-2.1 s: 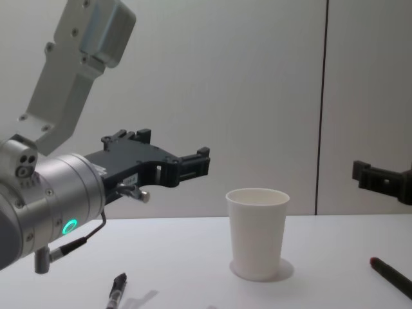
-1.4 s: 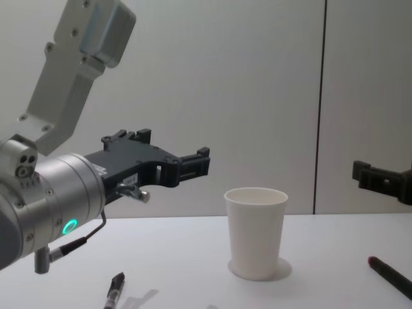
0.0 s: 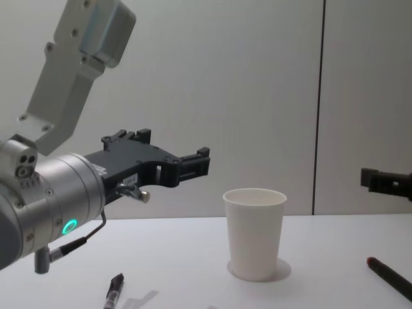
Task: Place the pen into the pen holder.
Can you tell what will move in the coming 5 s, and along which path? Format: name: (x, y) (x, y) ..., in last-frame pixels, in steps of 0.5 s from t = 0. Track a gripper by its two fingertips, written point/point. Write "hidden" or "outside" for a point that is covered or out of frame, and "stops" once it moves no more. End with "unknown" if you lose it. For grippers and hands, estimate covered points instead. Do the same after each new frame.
right gripper: (363, 177)/(411, 172) (367, 190)/(411, 184) (371, 205)/(411, 199) (374, 221)/(411, 215) (377, 238)/(411, 230) (376, 250)/(411, 241) (375, 262)/(411, 252) (375, 259)/(411, 249) (374, 256)/(411, 246) (368, 261)/(411, 251) (363, 263)/(408, 256)

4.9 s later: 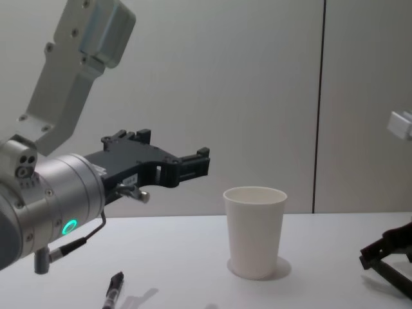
black marker with red ends: (400, 283) (400, 283) (400, 283) (398, 266) (396, 249) (392, 226) (384, 195) (371, 164) (340, 135) (310, 112) (284, 114)
right gripper: (362, 262)/(410, 256) (364, 265)/(400, 259) (377, 271)/(388, 265) (375, 253)/(386, 247) (373, 236)/(384, 228) (368, 211)/(379, 204) (359, 175)/(370, 168) (346, 140)/(358, 134) (319, 112)/(332, 105) (293, 89)/(306, 82) (268, 91)/(282, 84)

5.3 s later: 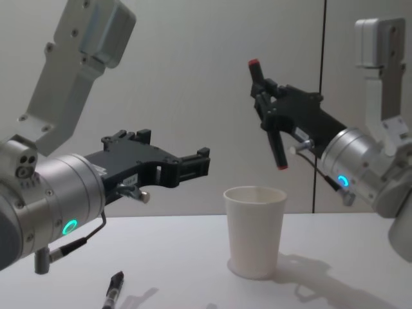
black marker with red ends: (268, 115) (252, 132) (245, 195) (243, 213) (241, 217) stops
left gripper: (147, 136)/(205, 155) (147, 136)/(205, 155) (147, 136)/(205, 155) (147, 136)/(205, 155) (147, 136)/(205, 155) (147, 136)/(205, 155) (147, 136)/(205, 155) (147, 136)/(205, 155) (147, 136)/(205, 155) (142, 142)/(200, 162) (125, 159)/(182, 180)
right gripper: (254, 91)/(267, 85) (238, 105)/(254, 100) (227, 113)/(255, 106) (237, 117)/(274, 110) (253, 120)/(296, 112) (290, 128)/(337, 119) (338, 146)/(388, 137) (373, 170)/(410, 161) (392, 186)/(411, 178) (399, 193)/(411, 185) (401, 195)/(411, 187)

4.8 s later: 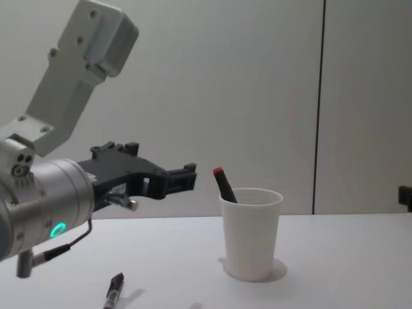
left gripper: (135, 149)/(192, 171) (111, 173)/(168, 194) (100, 193)/(156, 217) (90, 217)/(146, 241) (83, 240)/(140, 264) (81, 256)/(139, 277) (83, 271)/(141, 288) (87, 282)/(144, 299) (91, 285)/(144, 304) (94, 290)/(136, 305) (100, 299)/(121, 307)

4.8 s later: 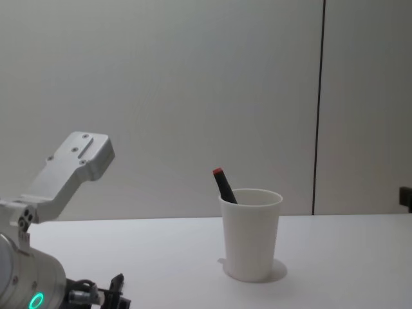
black and clear click pen: (111, 303) (107, 304) (107, 305) (105, 280) (105, 239) (118, 191) (140, 141) (184, 114) (234, 93) (283, 104) (317, 124)
left gripper: (98, 296)/(126, 306) (102, 304)/(113, 307) (102, 304)/(113, 308) (102, 279)/(113, 282) (100, 241)/(110, 244) (110, 195)/(120, 198) (127, 146)/(137, 150) (168, 122)/(178, 126) (214, 104)/(225, 108) (261, 117)/(270, 121) (292, 136)/(302, 142)

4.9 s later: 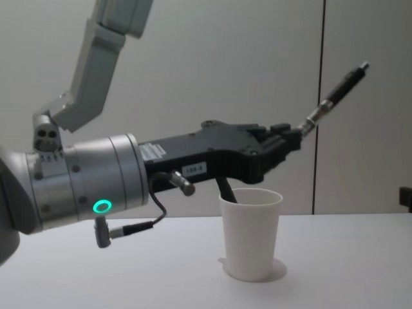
black and clear click pen: (314, 120) (330, 140) (333, 143) (335, 146) stops
left gripper: (288, 133)/(299, 138) (305, 151)/(315, 158) (307, 154)/(318, 161) (310, 157)/(320, 164) stops
right gripper: (401, 196)/(411, 188) (401, 196)/(411, 188) (404, 189)/(411, 188) (407, 183)/(411, 187) (409, 178)/(411, 187) outside outside (377, 120)/(406, 157) (360, 103)/(393, 144) (352, 97)/(383, 135) (350, 99)/(377, 133)

